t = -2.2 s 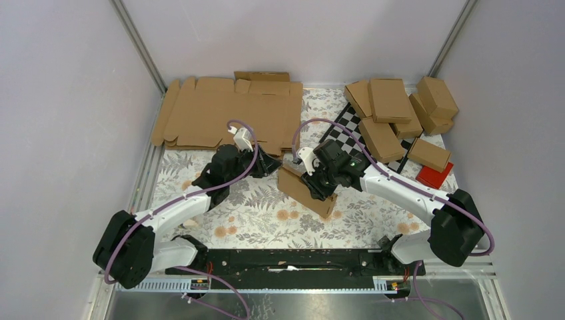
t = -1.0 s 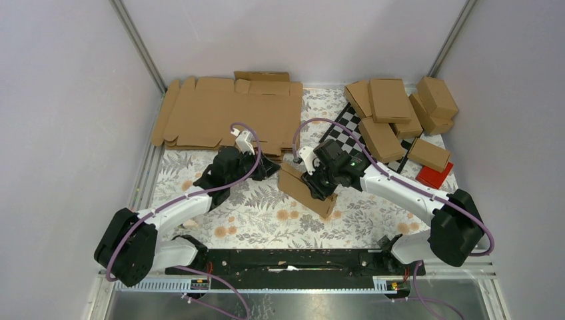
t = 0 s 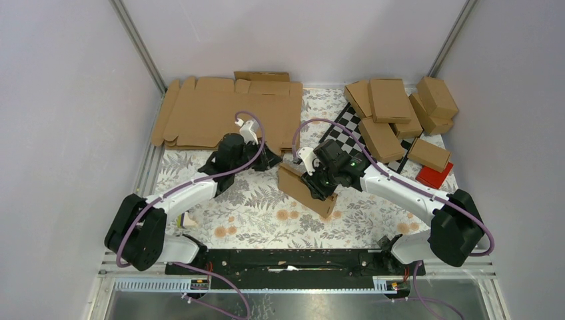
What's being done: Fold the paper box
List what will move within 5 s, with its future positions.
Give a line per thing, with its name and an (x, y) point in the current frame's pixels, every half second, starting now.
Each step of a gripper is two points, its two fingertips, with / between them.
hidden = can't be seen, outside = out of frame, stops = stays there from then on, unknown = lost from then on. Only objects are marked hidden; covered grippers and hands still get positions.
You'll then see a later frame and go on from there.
robot's left gripper: (281, 159)/(282, 159) (272, 166)/(278, 166) (267, 167)/(269, 168) (276, 164)/(279, 166) (279, 163)/(281, 164) (278, 162)/(281, 164) (271, 165)/(278, 168) (277, 166)/(280, 168) (280, 164)/(282, 165) (282, 160)/(282, 160) (283, 160)/(283, 160)

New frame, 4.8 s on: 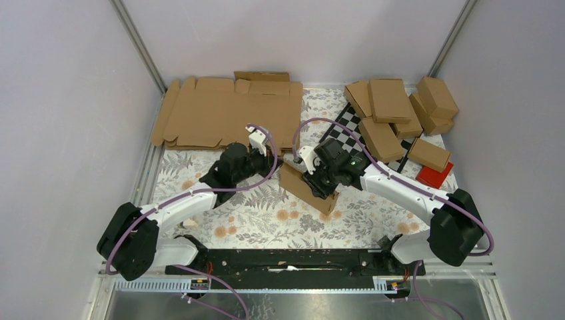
robot's left gripper: (283, 160)/(283, 160) (283, 160)/(283, 160) (282, 163)/(282, 163) (279, 165)/(281, 165) (264, 166)/(278, 168) (275, 153)/(284, 153) (275, 165)/(278, 165) (272, 160)/(280, 160) (280, 164)/(283, 164) stops
robot's right gripper: (314, 194)/(319, 188) (314, 195)/(319, 188) (314, 194)/(319, 188) (314, 195)/(319, 188) (314, 195)/(318, 189) (314, 195)/(318, 189) (314, 195)/(318, 189) (314, 196)/(318, 189) (314, 196)/(318, 189) (312, 190)/(323, 176) (334, 181)/(334, 181)

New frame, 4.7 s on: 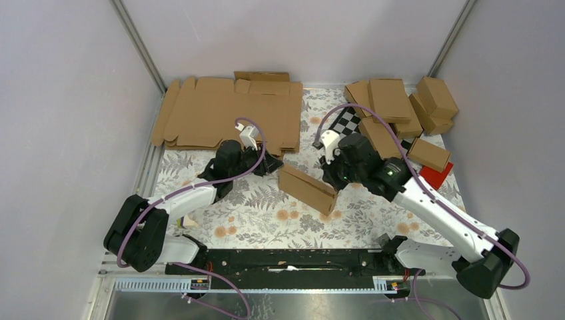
folded brown cardboard box: (307, 189) (307, 190) (309, 190) (311, 189) (313, 189) (315, 189) (326, 175) (354, 139) (381, 102) (387, 89) (387, 89)
robot's left gripper: (280, 162)/(282, 163) (281, 163)/(283, 164) (283, 164)/(285, 164) (285, 164)/(286, 165) (286, 165)/(287, 165) (286, 166)/(289, 167) (271, 168)/(283, 171) (263, 169)/(276, 173) (262, 172)/(274, 176) (260, 170)/(273, 174) (249, 166)/(270, 171)
robot's right gripper: (324, 178)/(324, 178) (334, 195)/(334, 195) (332, 191)/(332, 191) (325, 194)/(331, 191) (307, 188)/(327, 174) (308, 193)/(317, 187) (318, 178)/(325, 173) (360, 132)/(367, 128) (382, 84)/(398, 75) (348, 89)/(371, 81) (362, 152)/(388, 153)

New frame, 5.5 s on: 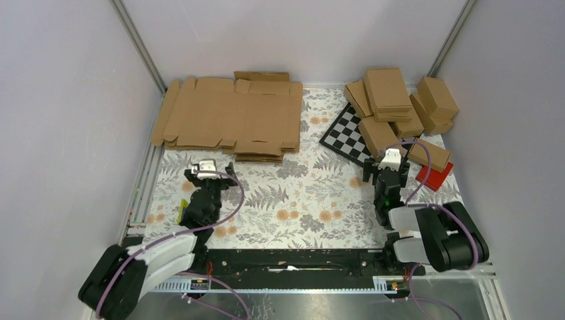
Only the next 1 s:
robot's left gripper: (205, 164)/(230, 162) (191, 159)/(215, 155) (196, 152)/(220, 150)

